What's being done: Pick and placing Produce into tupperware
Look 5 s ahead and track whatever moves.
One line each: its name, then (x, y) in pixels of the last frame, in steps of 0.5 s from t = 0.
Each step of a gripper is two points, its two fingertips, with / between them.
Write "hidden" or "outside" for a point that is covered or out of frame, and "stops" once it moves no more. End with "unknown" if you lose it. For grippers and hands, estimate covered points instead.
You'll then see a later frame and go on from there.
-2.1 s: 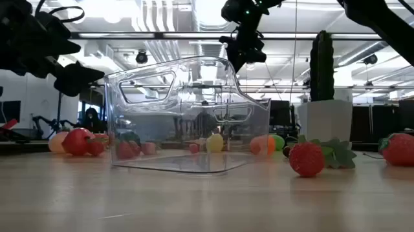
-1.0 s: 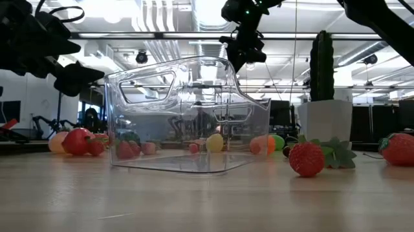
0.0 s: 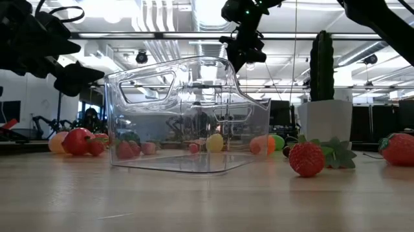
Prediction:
robot's right gripper: (231, 70)/(234, 73) (231, 70)/(234, 73) (216, 62)/(220, 66) (201, 23)/(206, 25) (223, 2)/(228, 2) (243, 33)/(249, 34) (250, 80)/(251, 79) (271, 111)/(269, 106) (280, 132)/(278, 126) (276, 139)/(275, 135) (282, 148)/(281, 143)

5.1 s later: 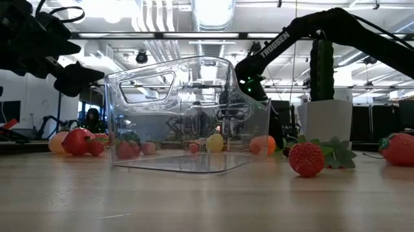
green lime: (278, 144) (278, 143) (279, 143) (265, 112) (251, 80) (232, 76) (203, 114) (182, 142) stops
robot's left gripper: (101, 84)/(81, 63) (101, 84)/(81, 63) (101, 84)/(81, 63) (101, 84)/(81, 63) (101, 84)/(81, 63) (101, 84)/(81, 63) (102, 83)/(80, 64) (107, 56)/(91, 20) (107, 25)/outside (113, 17)/outside (82, 61)/(95, 57)
robot's right gripper: (282, 148)/(281, 143) (277, 146)/(277, 142) (278, 145)/(278, 141) (280, 143)/(281, 142) (260, 104)/(266, 109) (234, 50)/(235, 63) (225, 68)/(231, 76) (218, 35)/(230, 46) (218, 36)/(231, 46) (219, 37)/(230, 47) (220, 44)/(232, 51)

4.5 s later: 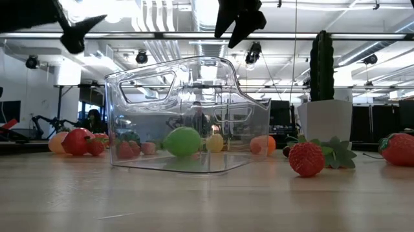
peach: (61, 142) (61, 142) (61, 142) (61, 142) (61, 142) (61, 142) (67, 139) (81, 129) (122, 86) (154, 68) (172, 90)
robot's left gripper: (113, 17)/outside (82, 61)/(95, 57) (50, 79)/(73, 81) (53, 85)/(78, 87) (52, 117)/(73, 121) (49, 134)/(70, 140) (53, 141)/(68, 146) (61, 139)/(75, 142) (130, 81)/(136, 69) (164, 77)/(161, 60) (162, 100)/(155, 80)
robot's right gripper: (219, 37)/(230, 47) (220, 44)/(232, 51) (222, 49)/(233, 55) (222, 49)/(233, 55) (222, 50)/(233, 55) (222, 49)/(233, 55) (222, 49)/(233, 55) (222, 49)/(233, 55) (225, 41)/(237, 48) (245, 36)/(260, 44) (278, 18)/(297, 29)

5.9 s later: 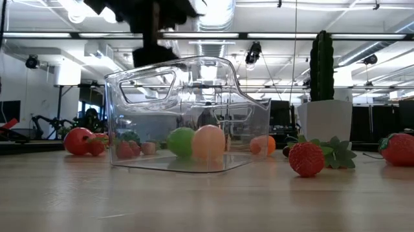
peach: (208, 143) (209, 143) (209, 143) (209, 143) (209, 143) (209, 143) (203, 143) (193, 143) stops
large red strawberry: (399, 150) (399, 150) (399, 150) (399, 150) (397, 143) (294, 61) (252, 88) (251, 143) stops
robot's left gripper: (186, 60)/(193, 13) outside outside outside outside (127, 27)/outside (109, 39)/outside (119, 55)/(120, 13) (122, 59)/(124, 16) stops
robot's right gripper: outside outside (388, 142)/(402, 141) (394, 156)/(399, 153) (396, 156)/(399, 154) (278, 37)/(287, 52) (229, 76)/(241, 86) (317, 62)/(340, 66) (371, 116)/(408, 114) (376, 148)/(403, 144) (390, 159)/(410, 156)

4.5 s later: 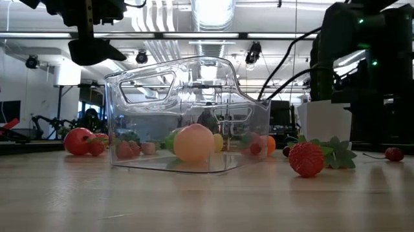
dark red cherry: (393, 155) (397, 155) (401, 155) (402, 155) (402, 155) (401, 154) (398, 149) (352, 148) (241, 151) (215, 152) (212, 151)
robot's left gripper: (124, 57)/(125, 14) (124, 57)/(125, 14) (123, 58)/(125, 15) (122, 58)/(125, 15) (122, 59)/(125, 16) (122, 59)/(125, 16) (122, 59)/(125, 16) (122, 60)/(125, 17) (121, 59)/(123, 16) (112, 70)/(112, 26) (92, 115)/(97, 98)
robot's right gripper: (376, 148)/(403, 144) (390, 159)/(410, 156) (387, 158)/(402, 158) (379, 147)/(397, 147) (393, 153)/(409, 152) (393, 157)/(405, 157) (403, 161)/(409, 161) (328, 94)/(332, 98) (228, 83)/(240, 93) (269, 63)/(282, 67) (304, 58)/(321, 63)

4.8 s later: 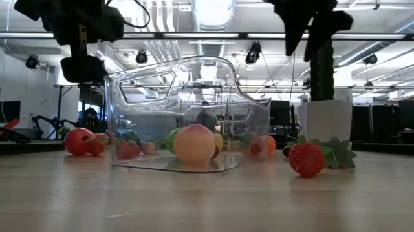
red strawberry with green top: (125, 149) (125, 149) (125, 149) (125, 149) (125, 149) (130, 135) (152, 85) (155, 143) (147, 148) stops
robot's left gripper: (111, 85)/(113, 46) (113, 118)/(101, 115) (123, 138)/(108, 143) (122, 151)/(109, 155) (123, 152)/(116, 154) (129, 141)/(125, 142) (172, 52)/(170, 45) (171, 85)/(172, 58) (171, 19)/outside (146, 21)/outside (142, 28)/outside
robot's right gripper: (291, 56)/(306, 61) (308, 65)/(326, 70) (305, 65)/(323, 71) (305, 65)/(323, 71) (305, 66)/(323, 72) (304, 66)/(323, 72) (304, 66)/(322, 72) (305, 67)/(322, 73) (330, 91)/(345, 98) (325, 128)/(349, 134) (325, 157)/(351, 157)

